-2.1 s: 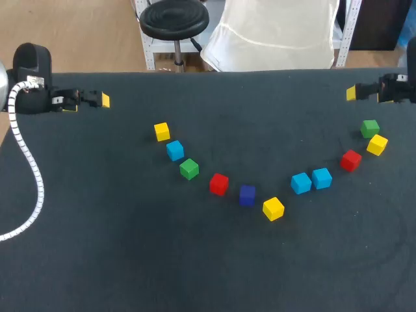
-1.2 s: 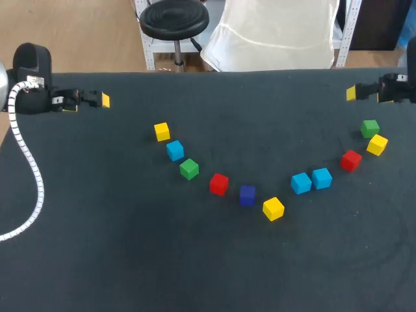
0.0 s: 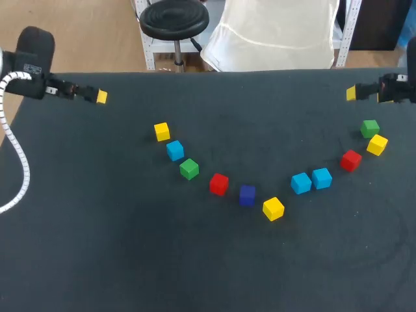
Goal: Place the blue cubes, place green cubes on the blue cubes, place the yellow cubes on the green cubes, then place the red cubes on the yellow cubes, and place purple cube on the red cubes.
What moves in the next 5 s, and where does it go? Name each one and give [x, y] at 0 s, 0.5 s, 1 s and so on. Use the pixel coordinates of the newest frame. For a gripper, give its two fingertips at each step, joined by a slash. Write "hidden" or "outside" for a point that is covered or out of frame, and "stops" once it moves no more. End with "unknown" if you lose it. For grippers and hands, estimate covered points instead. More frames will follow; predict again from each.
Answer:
robot's left gripper: [75, 91]/[103, 98] [75, 91]/[103, 98] [100, 71]/[121, 94] [116, 61]/[122, 91] [130, 59]/[131, 93] [154, 62]/[142, 96] [149, 68]/[137, 99] [136, 78]/[128, 110] stops
robot's right gripper: [350, 97]/[379, 99] [350, 97]/[379, 99] [350, 97]/[379, 99] [350, 97]/[379, 99] [350, 97]/[379, 99] [350, 97]/[379, 99] [350, 97]/[379, 99] [350, 97]/[379, 99] [350, 95]/[379, 87] [369, 102]/[386, 77] [367, 114]/[364, 79]

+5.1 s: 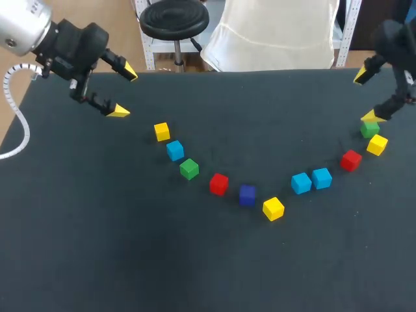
light blue cube: [301, 183] [301, 183] [301, 183] [301, 183] [301, 183] [301, 183] [301, 183] [301, 183] [297, 178] [277, 170] [253, 161]
robot's right gripper: [366, 119]/[359, 83] [368, 143]/[341, 110] [346, 161]/[320, 130] [338, 156]/[314, 125] [317, 176]/[297, 146] [315, 188]/[296, 160] [311, 196]/[292, 168] [307, 189]/[296, 174] [303, 183]/[297, 173] [277, 172]/[274, 160] [253, 163]/[252, 152]

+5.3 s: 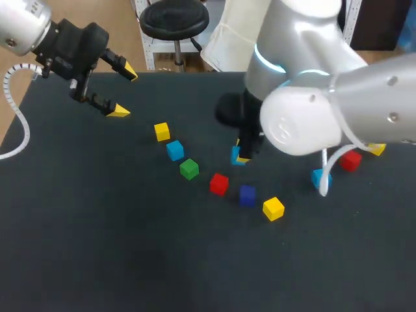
robot's right gripper: [241, 160]/[241, 150] [234, 159]/[234, 150] [235, 159]/[234, 150] [234, 158]/[234, 149] [235, 159]/[234, 150] [235, 165]/[233, 141] [261, 160]/[255, 133] [317, 172]/[299, 145] [338, 195]/[320, 165] [344, 196]/[327, 165] [339, 191]/[322, 161]

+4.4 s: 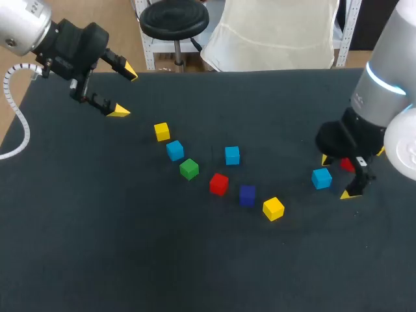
light blue cube: [322, 178] [322, 178] [322, 178] [320, 177] [303, 163] [284, 158] [265, 155] [258, 154] [255, 154] stops
robot's right gripper: [344, 196]/[327, 165] [340, 191]/[323, 161] [336, 190]/[320, 163] [329, 180]/[323, 170] [314, 167]/[312, 156] [282, 160]/[281, 150] [269, 156]/[267, 146] [264, 158]/[263, 148] [260, 157]/[259, 147] stops

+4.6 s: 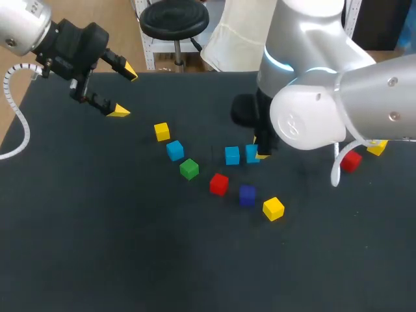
robot's right gripper: [260, 157]/[258, 147] [260, 157]/[258, 148] [260, 158]/[259, 148] [260, 158]/[259, 148] [259, 158]/[258, 148] [258, 158]/[257, 149] [259, 163]/[256, 145] [263, 166]/[259, 138] [260, 166]/[256, 139] [258, 159]/[257, 149] [258, 159]/[257, 149]

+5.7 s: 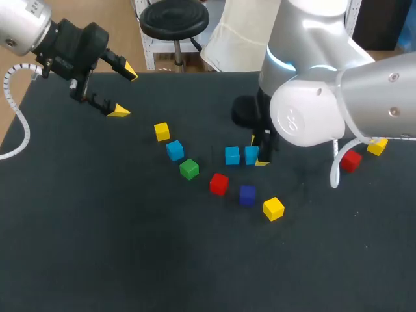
robot's left gripper: [134, 78]/[127, 112] [134, 78]/[127, 112] [134, 78]/[127, 112] [134, 78]/[127, 112] [135, 80]/[127, 114] [154, 90]/[129, 123] [161, 97]/[125, 121] [177, 114]/[144, 136] [185, 119]/[153, 141] [182, 125]/[148, 144] [191, 141]/[159, 159]
robot's right gripper: [259, 164]/[256, 147] [272, 161]/[268, 134] [317, 156]/[310, 128] [333, 162]/[326, 133] [337, 164]/[328, 134] stops

